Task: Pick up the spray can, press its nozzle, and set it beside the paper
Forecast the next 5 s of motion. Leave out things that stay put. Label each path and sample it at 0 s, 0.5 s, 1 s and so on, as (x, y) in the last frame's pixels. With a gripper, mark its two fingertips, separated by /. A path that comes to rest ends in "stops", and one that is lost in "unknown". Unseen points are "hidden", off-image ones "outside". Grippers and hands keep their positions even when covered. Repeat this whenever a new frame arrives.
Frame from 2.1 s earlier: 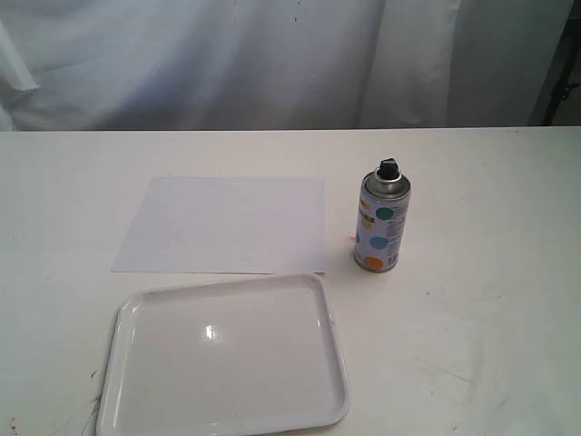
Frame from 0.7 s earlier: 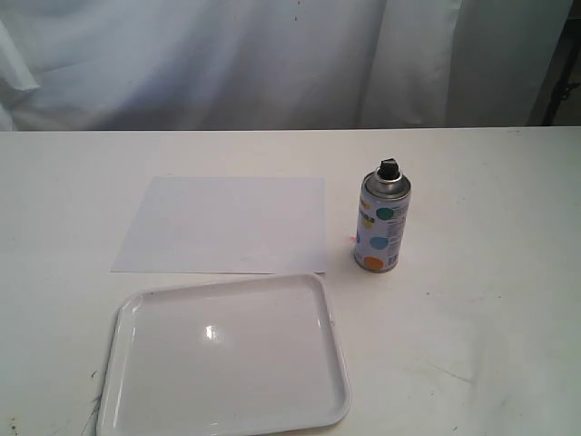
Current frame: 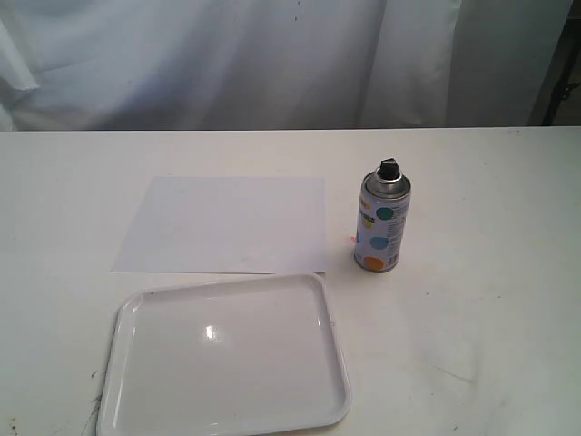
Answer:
robot's right gripper: outside outside (520, 86)/(520, 86) (445, 207)/(445, 207) (435, 221)/(435, 221) (430, 222)/(430, 222) (394, 243)/(434, 219) (384, 238)/(430, 212) (364, 237)/(408, 212) (355, 222)/(399, 198) (358, 212)/(400, 191)

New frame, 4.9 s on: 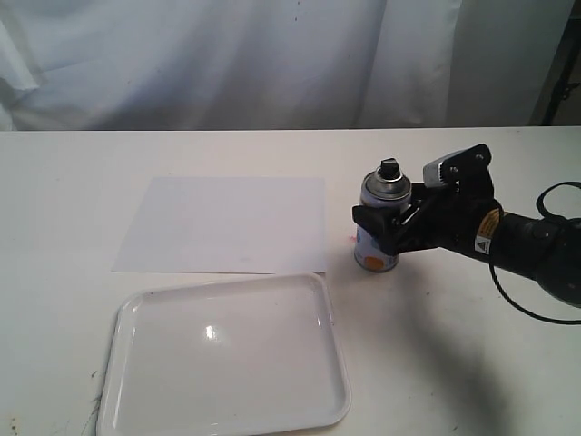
spray can with colorful dots: (382, 221) (382, 221) (369, 210) (346, 192) (324, 173) (287, 147) (287, 178) (290, 165) (286, 172) (272, 170) (281, 156)
robot's right gripper: (359, 213)/(401, 193) (354, 217)/(394, 197) (358, 207)/(389, 191) (337, 185)/(370, 162) (295, 173)/(330, 144) (257, 147)/(296, 119) (265, 186)/(295, 152) (266, 183)/(280, 140) (266, 196)/(275, 153) (246, 186)/(265, 146) (267, 171)/(290, 132)

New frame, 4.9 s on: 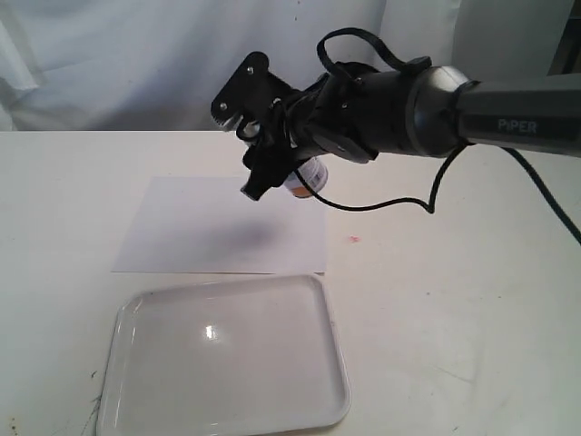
spray can with colorful dots: (281, 151) (281, 177) (287, 182) (285, 189) (284, 189) (285, 188) (299, 183) (307, 186) (312, 191) (313, 193) (317, 200)
robot's left gripper: outside outside outside outside outside (55, 102)/(55, 102) (83, 99)/(83, 99) (134, 135)/(134, 135) (175, 144)/(175, 144) (194, 161)/(194, 161) (224, 171)/(224, 171)
robot's right gripper: (258, 163)/(285, 126) (264, 192)/(277, 148) (270, 196)/(285, 153) (266, 210)/(282, 168) (265, 209)/(281, 167) (266, 208)/(281, 166) (284, 212)/(293, 169) (289, 208)/(297, 165) (297, 215)/(303, 172) (297, 215)/(303, 172) (297, 225)/(303, 183)

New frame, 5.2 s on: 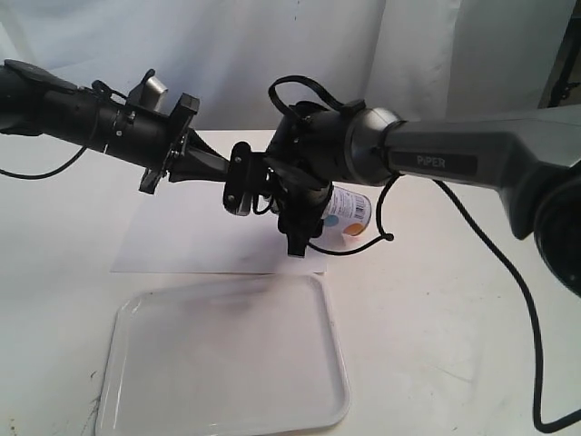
spray can with colorful dots: (319, 203) (320, 203) (318, 203) (317, 203) (316, 203) (315, 203) (315, 203) (334, 175) (337, 155) (334, 153) (312, 184)
robot's left gripper: (233, 174)/(233, 174) (240, 176)/(240, 176) (250, 186)/(250, 186) (258, 196)/(258, 196) (258, 193)/(258, 193) (258, 192)/(258, 192) (255, 191)/(255, 191) (167, 143)/(167, 143) (72, 152)/(72, 152) outside outside
robot's right gripper: (302, 226)/(308, 184) (303, 225)/(310, 183) (300, 223)/(307, 182) (299, 223)/(306, 182) (299, 223)/(307, 182) (298, 223)/(306, 182) (298, 223)/(306, 182) (308, 201)/(328, 163) (312, 168)/(348, 145) (303, 146)/(344, 132) (285, 161)/(327, 148)

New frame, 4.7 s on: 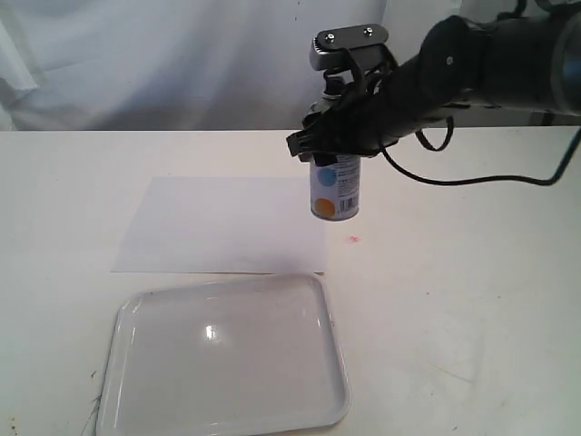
spray can with colorful dots: (335, 154) (297, 204) (260, 254) (232, 294) (224, 306) (230, 302) stops
robot's right gripper: (302, 154)/(343, 142) (257, 167)/(296, 153) (208, 269)/(227, 229) (211, 299)/(230, 257) (200, 325)/(217, 276) (187, 317)/(218, 254) (184, 228)/(229, 164) (230, 103)/(242, 95) (360, 101)/(360, 101) (413, 100)/(413, 100) (400, 112)/(400, 112)

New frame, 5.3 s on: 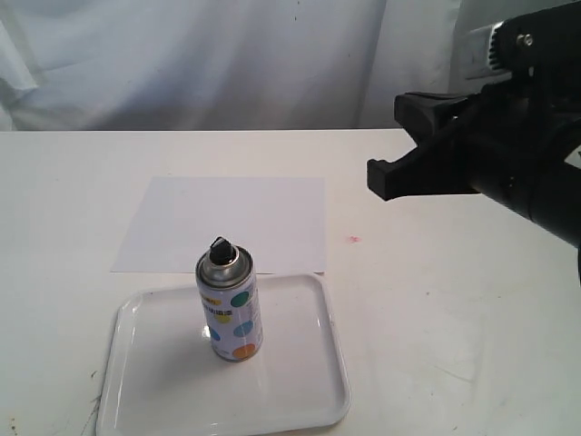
robot's right gripper: (406, 107)/(406, 107) (506, 90)/(506, 90) outside outside outside outside outside stops

